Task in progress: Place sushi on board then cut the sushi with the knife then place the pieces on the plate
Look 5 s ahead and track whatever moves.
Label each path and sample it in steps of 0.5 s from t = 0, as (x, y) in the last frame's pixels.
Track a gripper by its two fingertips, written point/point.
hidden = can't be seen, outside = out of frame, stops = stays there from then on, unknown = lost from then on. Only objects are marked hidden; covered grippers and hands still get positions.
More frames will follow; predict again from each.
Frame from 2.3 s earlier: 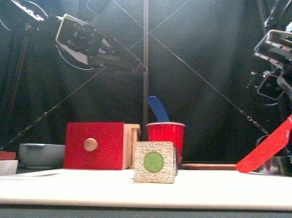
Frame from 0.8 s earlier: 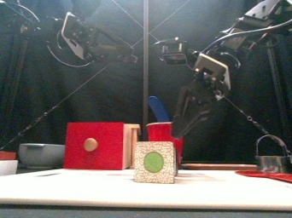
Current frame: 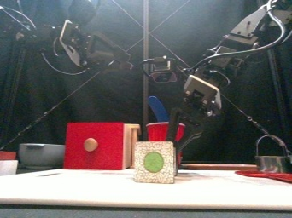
sushi piece with green centre: (164, 162) (164, 162) (164, 162) (164, 162) (164, 162) (164, 162) (164, 162) (165, 161) (195, 139) (213, 142) (212, 156)
left gripper: (130, 56)/(132, 67) (129, 58)/(130, 69) (127, 60)/(129, 71) (125, 62)/(127, 73) (125, 65)/(126, 75) (124, 66)/(125, 76) (124, 66)/(125, 76) (124, 66)/(125, 76) (123, 67)/(125, 77) (123, 68)/(124, 78) (122, 72)/(123, 81)
right gripper: (168, 159)/(166, 160) (177, 158)/(176, 159) (186, 157)/(186, 158) (195, 156)/(197, 157) (202, 142)/(197, 141) (197, 141)/(191, 139) (184, 148)/(181, 147) (171, 155)/(170, 155) (196, 137)/(195, 138) (213, 140)/(214, 141) (209, 157)/(217, 160)

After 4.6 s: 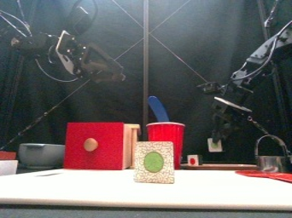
sushi piece with green centre: (215, 145) (211, 159) stops
sushi piece with red centre: hidden hidden hidden hidden hidden hidden (175, 162) (197, 142) (213, 124) (225, 121) (233, 134)
sushi piece with green centre: (154, 162) (154, 162) (154, 162) (154, 162) (154, 162) (154, 162) (163, 162) (192, 154) (213, 140) (227, 135) (233, 147)
left gripper: (123, 68)/(124, 78) (121, 72)/(123, 81) (121, 72)/(123, 81) (121, 72)/(123, 82) (121, 72)/(123, 82) (121, 72)/(123, 82) (121, 73)/(122, 82) (121, 75)/(122, 84) (120, 77)/(121, 86) (119, 79)/(120, 87) (119, 79)/(120, 87)
right gripper: (215, 142)/(216, 143) (208, 161)/(218, 164) (204, 139)/(208, 137) (188, 131)/(187, 127) (162, 141)/(158, 138) (163, 151)/(160, 149) (176, 157)/(173, 157) (200, 138)/(199, 139) (216, 121)/(216, 122) (228, 118)/(228, 119) (235, 131)/(236, 132)

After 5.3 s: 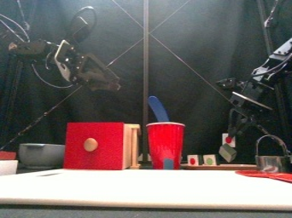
sushi piece with red centre: (229, 140) (230, 143) (231, 146) (228, 157) (227, 160) stops
sushi piece with green centre: (228, 153) (237, 158) (241, 160) (242, 161) (242, 161) (242, 161) (242, 161) (242, 161) (243, 161) (248, 151) (255, 134)
left gripper: (119, 79)/(120, 87) (118, 80)/(119, 88) (118, 81)/(119, 89) (118, 81)/(119, 89) (118, 81)/(119, 90) (118, 82)/(119, 90) (118, 84)/(119, 92) stops
right gripper: (230, 137)/(232, 138) (232, 141)/(234, 142) (233, 143)/(234, 144) (230, 154)/(232, 155) (225, 150)/(233, 150) (227, 149)/(241, 149) (233, 153)/(253, 153) (234, 160)/(256, 160) (234, 164)/(251, 163) (241, 153)/(254, 152) (252, 134)/(263, 133)

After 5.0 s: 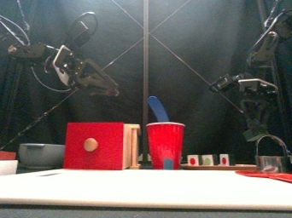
sushi piece with green centre: (255, 134) (213, 148) (171, 162) (163, 166) (163, 167) (174, 161) (223, 130) (239, 144) (242, 151) (245, 158) (247, 163)
left gripper: (118, 85)/(119, 93) (118, 85)/(119, 93) (118, 85)/(119, 93) (117, 82)/(118, 90) (116, 81)/(117, 90) (116, 82)/(117, 90) (116, 82)/(117, 90) (116, 82)/(117, 90) (116, 78)/(116, 87) (117, 74)/(118, 83) (120, 63)/(121, 73)
right gripper: (252, 134)/(263, 133) (215, 150)/(220, 148) (178, 165)/(177, 163) (175, 169)/(170, 167) (175, 173)/(171, 170) (185, 169)/(181, 166) (232, 133)/(229, 133) (246, 148)/(247, 147) (247, 156)/(249, 155) (233, 141)/(230, 138) (210, 99)/(204, 105)

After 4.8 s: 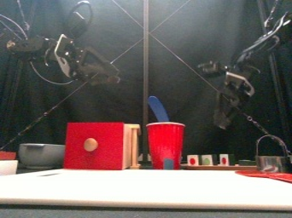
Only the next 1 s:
left gripper: (119, 71)/(120, 80) (123, 49)/(123, 61) (88, 19)/(93, 34)
right gripper: (224, 129)/(216, 125) (188, 50)/(185, 72) (215, 56)/(209, 75)

